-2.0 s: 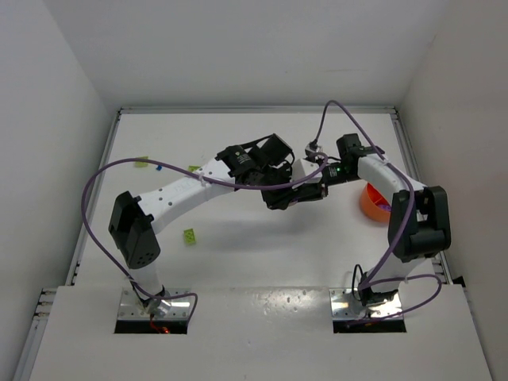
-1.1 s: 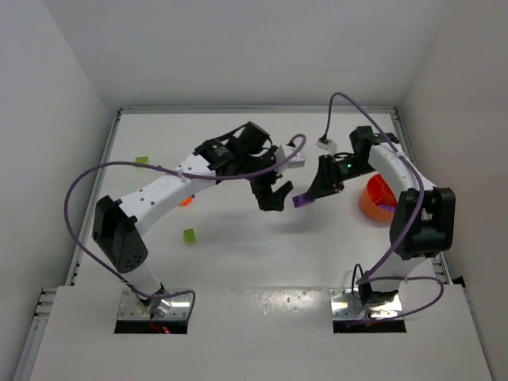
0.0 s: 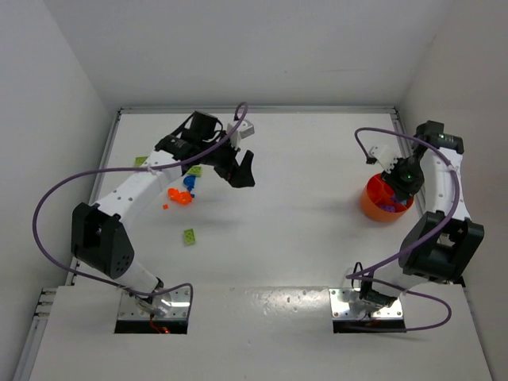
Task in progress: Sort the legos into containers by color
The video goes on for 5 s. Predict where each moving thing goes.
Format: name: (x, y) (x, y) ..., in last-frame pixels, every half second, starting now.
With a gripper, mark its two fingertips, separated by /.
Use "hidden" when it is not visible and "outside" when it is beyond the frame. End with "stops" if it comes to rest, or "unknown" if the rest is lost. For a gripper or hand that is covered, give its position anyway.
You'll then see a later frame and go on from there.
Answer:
robot's left gripper: (239, 168)/(254, 183) (231, 164)/(249, 178) (228, 165)/(246, 179) (200, 180)/(213, 197) (172, 207)/(188, 222) (165, 195)/(184, 204) (159, 194)/(177, 197) (137, 152)/(151, 164) (135, 156)/(141, 171) (138, 158)/(142, 170) (149, 171)/(152, 178)
robot's right gripper: (399, 198)/(402, 193) (398, 202)/(400, 197) (389, 204)/(395, 187) (371, 174)/(383, 160) (352, 187)/(364, 179) (351, 190)/(363, 182) (351, 191)/(362, 183) (351, 192)/(362, 184) (349, 193)/(360, 186) (346, 193)/(356, 185) (323, 191)/(330, 190)

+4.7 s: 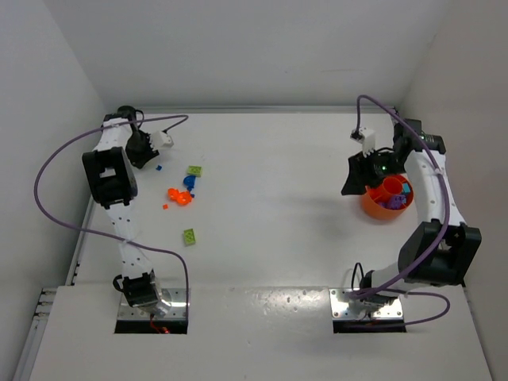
lime green lego brick: hidden (224, 175) (255, 195) (279, 199) (287, 198) (293, 200) (341, 171) (389, 159) (396, 167) (393, 171) (391, 172)
robot's left gripper: (139, 161)/(142, 168) (172, 173)/(174, 181) (256, 198)/(257, 207) (279, 196)/(280, 206) (284, 197)/(285, 206) (281, 189)/(285, 211) (248, 166)/(259, 190) (237, 168)/(252, 186) (233, 170)/(248, 183) (232, 170)/(248, 183) (222, 166)/(239, 177)
robot's right gripper: (342, 192)/(351, 185) (316, 191)/(320, 195) (302, 176)/(303, 183) (288, 187)/(290, 196) (283, 192)/(285, 197) (286, 197)/(289, 200) (336, 169)/(342, 169) (398, 151)/(406, 151) (393, 165)/(401, 166) (389, 169)/(396, 170) (385, 172)/(397, 173)

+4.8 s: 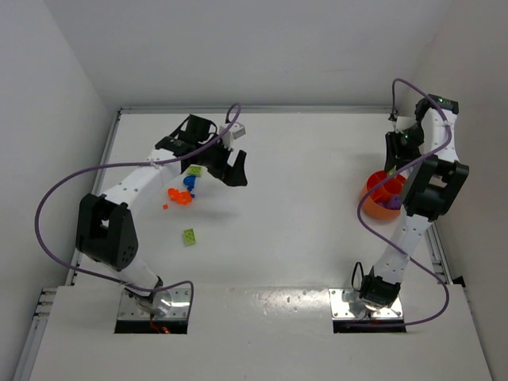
robot's left gripper: (230, 170)/(246, 183) (209, 158)/(227, 171) (178, 206)/(195, 217) (175, 210)/(199, 217) (179, 187)/(204, 196) (182, 210)/(189, 231) (186, 217)/(173, 237) (193, 222)/(178, 242) (199, 225)/(185, 241) (193, 232)/(187, 239) (245, 207)/(240, 216)
robot's right gripper: (387, 172)/(396, 173) (385, 164)/(398, 164) (383, 161)/(395, 161) (380, 161)/(393, 161) (381, 163)/(394, 163) (381, 163)/(393, 163) (378, 166)/(390, 166) (376, 170)/(387, 171) (375, 172)/(387, 172) (373, 175)/(383, 175) (341, 186)/(345, 191)

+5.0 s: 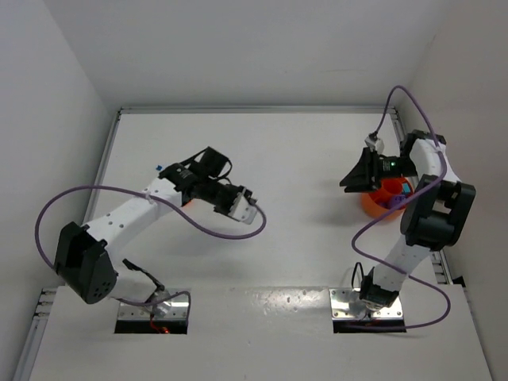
lime green lego brick: hidden (305, 210) (309, 208) hidden hidden (383, 157) (399, 160) (400, 169) (400, 175) hidden (403, 185)
robot's left gripper: (250, 206)/(246, 215) (299, 209)/(298, 219) (303, 204)/(304, 214) (301, 197)/(303, 208) (290, 190)/(298, 219) (248, 182)/(261, 206) (238, 186)/(252, 207) (234, 188)/(248, 207) (233, 188)/(247, 207) (221, 177)/(238, 193) (199, 140)/(222, 153)
robot's right gripper: (340, 185)/(344, 190) (317, 179)/(318, 185) (309, 195)/(312, 201) (307, 205)/(308, 206) (318, 190)/(319, 190) (390, 158)/(393, 157) (406, 163)/(408, 162) (406, 174)/(408, 173) (401, 184)/(404, 182) (406, 169)/(412, 163) (386, 150)/(397, 145)

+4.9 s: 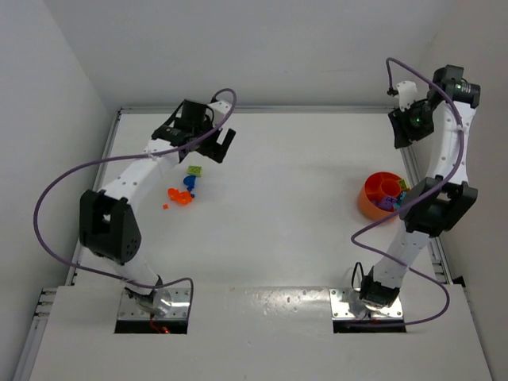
lime green lego brick: (194, 171) (194, 171) (195, 172) (198, 175) (201, 178) (220, 180) (276, 186) (284, 186) (292, 189) (337, 180) (391, 153)
robot's left gripper: (202, 140)/(225, 154) (190, 142)/(203, 161) (188, 151)/(194, 170) (193, 160)/(199, 177) (195, 171)/(198, 177) (216, 177)/(219, 185) (274, 183)/(276, 193) (283, 182)/(285, 192) (286, 183)/(288, 196) (265, 166)/(272, 191) (255, 173)/(260, 195)
robot's right gripper: (396, 147)/(406, 141) (368, 163)/(378, 161) (365, 164)/(376, 161) (364, 166)/(375, 163) (359, 166)/(369, 163) (315, 172)/(321, 177) (296, 173)/(301, 180) (286, 185)/(292, 190) (285, 185)/(287, 187) (329, 180)/(333, 179) (388, 155)/(392, 151)

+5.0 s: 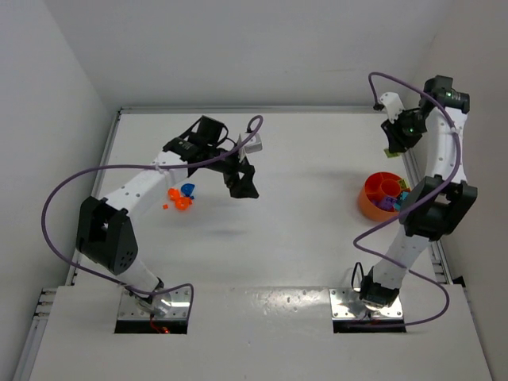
lime green lego brick: (392, 152) (396, 162) (393, 175) hidden hidden hidden hidden hidden hidden hidden hidden
curved orange lego piece: (174, 194) (174, 194) (174, 194) (174, 194) (174, 194) (174, 194) (174, 194) (175, 194) (174, 180) (211, 178) (242, 179)
robot's left gripper: (254, 174)/(259, 195) (251, 176)/(256, 196) (251, 176)/(256, 196) (249, 174)/(256, 193) (199, 145)/(220, 160) (159, 186)/(172, 190) (160, 200)/(171, 199) (169, 194)/(174, 192) (172, 184)/(172, 184) (227, 170)/(227, 170) (244, 177)/(244, 177)
robot's right gripper: (391, 151)/(395, 147) (396, 160)/(399, 156) (391, 174)/(394, 169) (391, 176)/(396, 166) (374, 145)/(392, 127) (341, 170)/(352, 167) (329, 174)/(338, 173) (324, 174)/(333, 174) (312, 178)/(319, 179) (282, 184)/(285, 182) (257, 188)/(260, 185)

